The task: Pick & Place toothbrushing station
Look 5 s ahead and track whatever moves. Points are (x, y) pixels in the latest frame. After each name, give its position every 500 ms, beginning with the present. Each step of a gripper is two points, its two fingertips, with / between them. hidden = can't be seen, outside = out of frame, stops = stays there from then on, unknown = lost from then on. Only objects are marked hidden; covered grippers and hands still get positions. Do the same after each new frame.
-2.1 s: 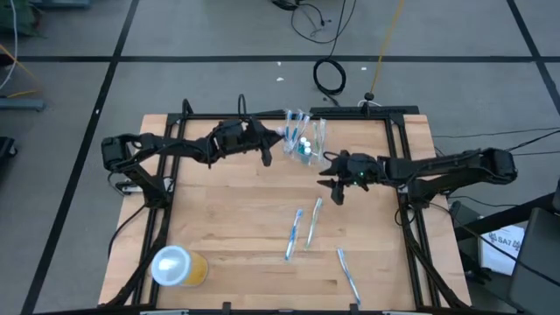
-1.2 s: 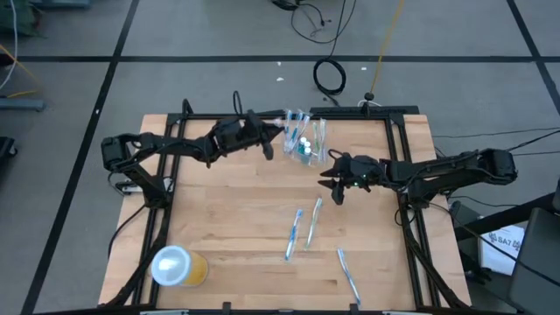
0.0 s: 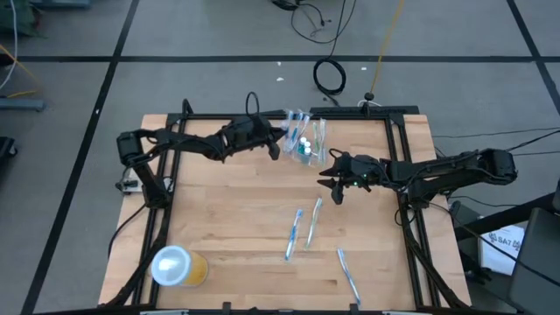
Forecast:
pink wrapped toothbrush: (285, 134) (286, 138) (287, 138) (292, 138) (296, 138) (300, 136) (299, 134) stops
robot's left gripper: (286, 131)/(287, 132) (285, 138)/(285, 139) (283, 139)/(285, 143) (288, 134)/(290, 141) (293, 141)/(294, 148) (304, 133)/(306, 141) (304, 128)/(307, 135) (303, 129)/(306, 136) (302, 130)/(305, 137) (300, 131)/(300, 132) (296, 131)/(296, 131)

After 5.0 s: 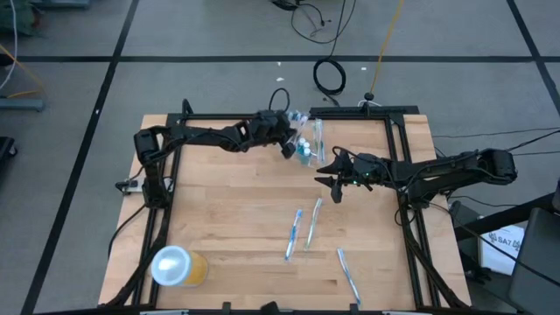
blue wrapped toothbrush: (293, 234) (293, 234) (293, 234) (293, 234) (293, 234) (293, 234) (294, 234) (294, 234) (288, 230) (279, 212) (278, 206)
green wrapped toothbrush: (313, 224) (313, 224) (313, 224) (313, 224) (313, 224) (313, 224) (313, 224) (313, 224) (320, 229) stops
robot's left gripper: (296, 131)/(296, 131) (289, 133)/(289, 133) (284, 135)/(285, 138) (281, 137)/(285, 144) (280, 178)/(283, 185) (283, 206)/(286, 214) (292, 218)/(296, 225) (294, 221)/(299, 227) (295, 225)/(295, 225) (285, 205)/(285, 205) (285, 200)/(285, 201)
robot's right gripper: (315, 178)/(317, 171) (315, 178)/(317, 171) (315, 178)/(317, 171) (315, 178)/(317, 171) (315, 178)/(317, 171) (315, 178)/(317, 171) (315, 183)/(317, 177) (317, 194)/(318, 187) (317, 199)/(317, 192) (312, 196)/(313, 189) (296, 209)/(294, 201)

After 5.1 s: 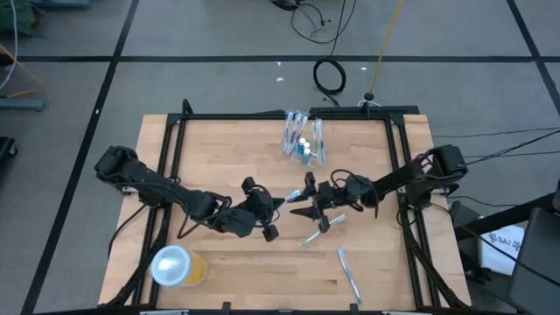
robot's left gripper: (285, 200)/(285, 200) (285, 200)/(285, 200) (285, 201)/(285, 202) (278, 200)/(281, 205) (280, 199)/(280, 199) (268, 197)/(270, 202) (268, 195)/(270, 205) (270, 195)/(272, 202) (273, 207)/(274, 217) (273, 206)/(273, 213) (273, 202)/(274, 204)
robot's right gripper: (291, 211)/(289, 202) (286, 212)/(284, 203) (285, 207)/(285, 207) (283, 204)/(283, 204) (283, 202)/(283, 202) (284, 206)/(283, 203) (285, 201)/(287, 192) (285, 201)/(287, 192) (285, 201)/(287, 192) (285, 201)/(287, 192) (299, 201)/(301, 192)

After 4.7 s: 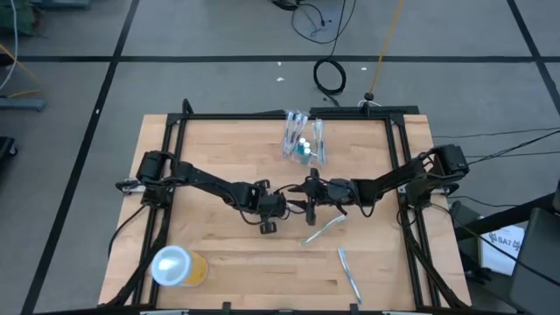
blue wrapped toothbrush: (273, 205) (277, 202) (276, 201) (275, 200) (274, 199) (275, 199) (277, 199) (278, 200) (292, 186) (307, 167) (315, 153)
robot's left gripper: (273, 207)/(273, 208) (273, 202)/(273, 203) (271, 188)/(272, 189) (276, 200)/(276, 201) (275, 200)/(275, 201) (275, 200)/(275, 201) (275, 199)/(275, 201) (274, 199)/(274, 204) (272, 194)/(273, 207) stops
robot's right gripper: (287, 200)/(288, 191) (307, 203)/(308, 194) (308, 207)/(309, 198) (291, 202)/(292, 191) (285, 202)/(284, 192) (273, 206)/(272, 196) (272, 199)/(272, 198) (272, 201)/(272, 200) (275, 195)/(275, 195) (306, 155)/(306, 154) (318, 140)/(318, 140)

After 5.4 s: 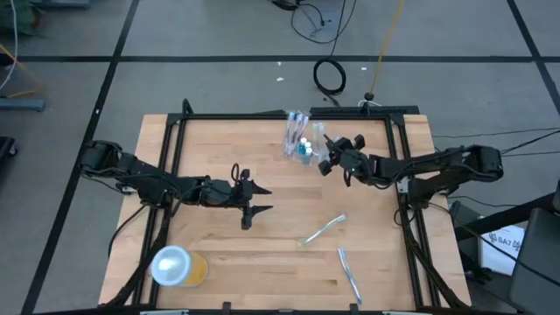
blue wrapped toothbrush: (321, 143) (324, 144) (327, 145) (329, 148) stops
green wrapped toothbrush: (323, 230) (323, 230) (323, 230) (323, 230) (323, 230) (323, 230) (323, 231) (317, 230) (304, 227) (292, 223) (288, 220)
robot's left gripper: (272, 193)/(273, 207) (272, 193)/(273, 206) (272, 193)/(273, 207) (272, 197)/(273, 210) (272, 197)/(273, 210) (272, 197)/(273, 209) (273, 196)/(273, 209) (273, 196)/(273, 209) (274, 196)/(275, 208) (275, 211)/(274, 222) (283, 213)/(283, 224)
robot's right gripper: (327, 143)/(327, 142) (326, 147)/(326, 146) (323, 147)/(330, 142) (333, 159)/(340, 152) (331, 186)/(336, 177) (335, 222)/(334, 212) (331, 228)/(330, 219) (327, 231)/(325, 225) (312, 232)/(311, 231) (296, 221)/(295, 220) (292, 215)/(292, 214)

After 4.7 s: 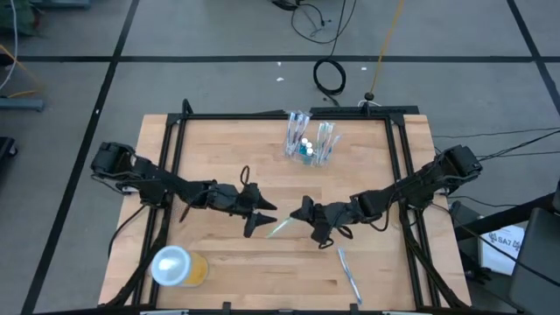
green wrapped toothbrush: (287, 221) (288, 219) (288, 221) (289, 222) (290, 220) (291, 217) (292, 207) (271, 190) stops
robot's left gripper: (277, 210)/(276, 221) (289, 220)/(288, 230) (291, 219)/(291, 226) (292, 218)/(291, 223) (291, 220)/(291, 220) (292, 216)/(292, 216) (294, 209)/(294, 209) (276, 190)/(276, 191) stops
robot's right gripper: (292, 216)/(291, 215) (292, 212)/(292, 211) (292, 215)/(292, 214) (292, 218)/(291, 217) (293, 218)/(291, 217) (299, 212)/(297, 210) (298, 217)/(298, 215) (307, 209)/(307, 205) (290, 195)/(290, 191) (271, 198)/(271, 191) (271, 201)/(270, 194)

